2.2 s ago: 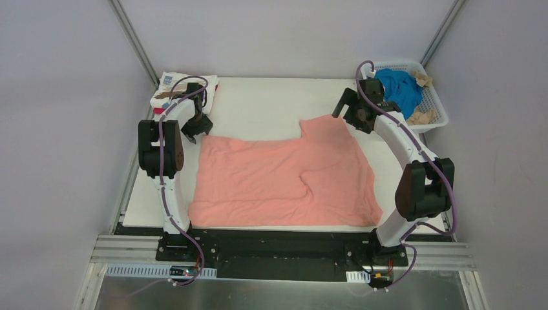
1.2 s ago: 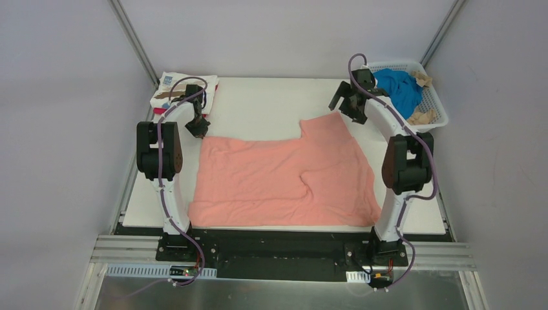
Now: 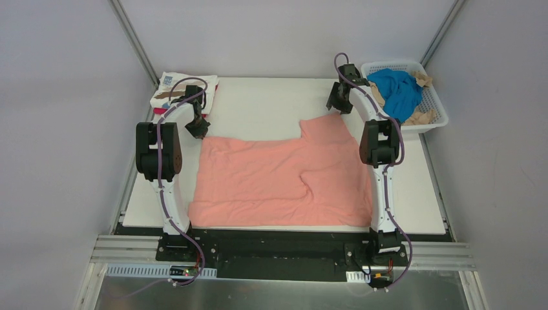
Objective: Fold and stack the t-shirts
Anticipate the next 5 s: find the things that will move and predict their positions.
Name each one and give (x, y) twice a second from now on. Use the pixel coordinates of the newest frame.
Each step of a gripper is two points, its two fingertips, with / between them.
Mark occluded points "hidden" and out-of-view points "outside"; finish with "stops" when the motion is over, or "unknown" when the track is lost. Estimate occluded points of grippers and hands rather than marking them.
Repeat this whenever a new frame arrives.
salmon pink t-shirt: (289, 179) (289, 179) (289, 177) (290, 174) (290, 176) (290, 183) (291, 189) stops
robot's left gripper: (202, 134)/(202, 134) (202, 134)/(202, 134) (202, 134)/(202, 134) (203, 135)/(203, 135) (207, 142)/(207, 142) (200, 159)/(200, 159) (197, 167)/(197, 167) (196, 172)/(196, 172) (196, 178)/(196, 178) (184, 197)/(200, 179) (206, 176)/(226, 162)
robot's right gripper: (334, 112)/(343, 116) (335, 118)/(340, 119) (343, 113)/(343, 113) (345, 108)/(345, 108) (348, 117)/(348, 117) (356, 139)/(356, 139) (362, 154)/(362, 154) (362, 163)/(362, 163) (359, 173)/(359, 173) (349, 188)/(367, 205) (332, 158)/(349, 172)

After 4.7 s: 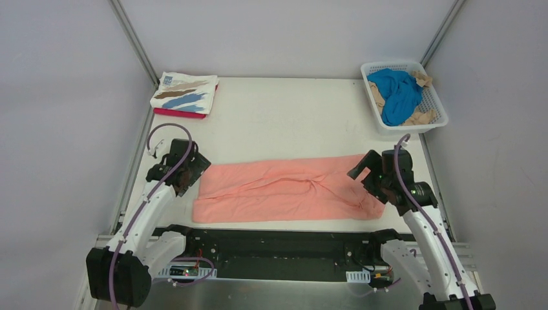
salmon pink t-shirt: (289, 190) (289, 190) (289, 190) (289, 190) (289, 190) (289, 190) (289, 190) (289, 190) (284, 179) (274, 159) (269, 150)
robot's left gripper: (188, 182)/(205, 164) (208, 179)/(228, 166) (206, 180)/(225, 167) (204, 179)/(224, 165) (204, 179)/(224, 165) (204, 179)/(224, 165) (211, 174)/(231, 162) (213, 182)/(234, 171) (207, 184)/(227, 171) (223, 186)/(243, 175) (257, 200)/(280, 195)
robot's right gripper: (344, 172)/(362, 188) (327, 161)/(343, 175) (307, 197)/(324, 205) (324, 177)/(344, 186) (320, 172)/(337, 184) (298, 199)/(313, 206) (321, 181)/(338, 196) (334, 184)/(347, 204) (332, 169)/(345, 188) (320, 111)/(332, 127) (294, 88)/(303, 103)

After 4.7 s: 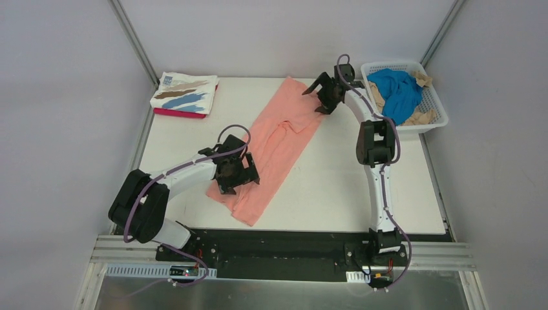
salmon pink t-shirt: (269, 151) (269, 150) (270, 149) (270, 149) (270, 149) (270, 150) (269, 156) (269, 154) (268, 139) (267, 134) (266, 132)
robot's left gripper: (240, 191)/(261, 182) (270, 204)/(293, 202) (261, 197)/(284, 197) (228, 210)/(252, 208) (235, 216)/(251, 213) (247, 214)/(247, 214) (247, 223)/(247, 223) (250, 212)/(250, 212) (243, 169)/(243, 169) (241, 147)/(241, 147) (242, 137)/(242, 137)
robot's right gripper: (311, 97)/(321, 112) (280, 86)/(289, 99) (299, 78)/(309, 90) (297, 127)/(314, 137) (292, 201)/(309, 210) (288, 216)/(297, 221) (295, 228)/(295, 228) (293, 215)/(293, 215) (291, 169)/(291, 169) (291, 149)/(291, 149) (294, 139)/(294, 139)

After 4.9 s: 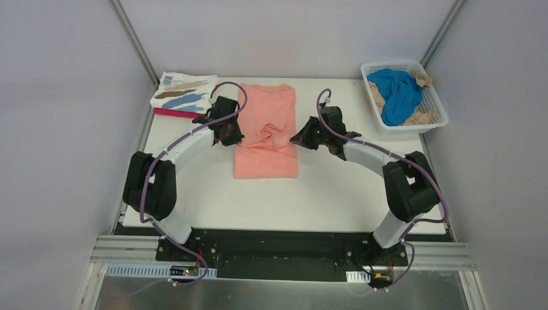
salmon pink t-shirt: (266, 132) (266, 131) (266, 131) (266, 131) (266, 131) (266, 137) (266, 142) (271, 161) (272, 160) (272, 157) (272, 154)
robot's left gripper: (242, 138)/(242, 138) (243, 138)/(243, 138) (233, 142)/(253, 135) (225, 159)/(245, 151) (230, 177)/(244, 169) (238, 174)/(242, 172) (237, 182)/(237, 182) (235, 187)/(235, 187) (234, 171)/(234, 171) (238, 140)/(238, 140) (242, 125)/(242, 125)
robot's right gripper: (294, 140)/(294, 140) (294, 139)/(294, 139) (290, 133)/(300, 144) (285, 150)/(299, 160) (291, 163)/(301, 174) (292, 173)/(294, 175) (294, 183)/(294, 183) (295, 202)/(295, 202) (303, 185)/(303, 185) (306, 154)/(306, 154) (310, 141)/(310, 141)

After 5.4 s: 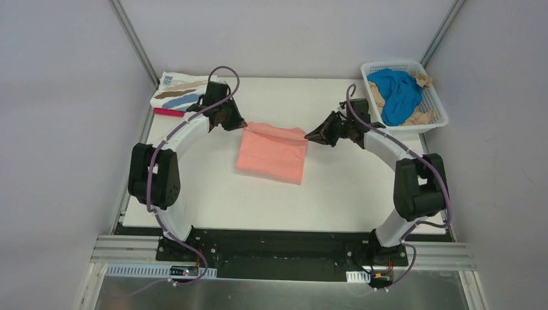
robot's left gripper: (246, 121)/(246, 121) (250, 123)/(251, 123) (239, 120)/(258, 111) (256, 155)/(275, 150) (255, 166)/(274, 161) (253, 145)/(272, 140) (253, 130)/(271, 124) (251, 133)/(269, 127) (238, 123)/(258, 119) (234, 156)/(251, 150) (252, 151)/(257, 149)
robot's right gripper: (311, 137)/(311, 137) (312, 135)/(312, 135) (311, 120)/(321, 135) (293, 120)/(303, 134) (289, 121)/(298, 134) (291, 127)/(301, 139) (283, 157)/(293, 169) (284, 165)/(294, 177) (299, 146)/(311, 156) (314, 155)/(326, 167) (314, 157)/(327, 169)

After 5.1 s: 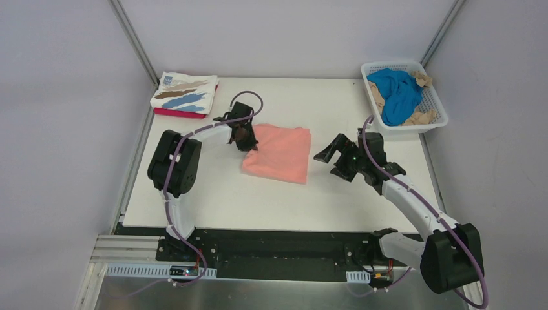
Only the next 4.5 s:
salmon pink t-shirt: (277, 153) (260, 143) (234, 109) (216, 93) (205, 85) (199, 81) (191, 88) (186, 90) stops
robot's left gripper: (257, 148)/(257, 148) (240, 128)/(240, 128) (217, 83)/(217, 83) (203, 65)/(203, 65) (197, 54)/(197, 54) (190, 48)/(190, 48) (178, 61)/(178, 61) (170, 66)/(170, 66) (165, 69)/(165, 69) (149, 67)/(172, 66)
robot's right gripper: (315, 157)/(328, 169) (320, 160)/(336, 172) (325, 161)/(342, 171) (328, 161)/(346, 170) (328, 162)/(346, 171) (328, 163)/(346, 172) (329, 163)/(347, 172) (329, 164)/(347, 174) (328, 163)/(347, 173) (329, 160)/(347, 170)

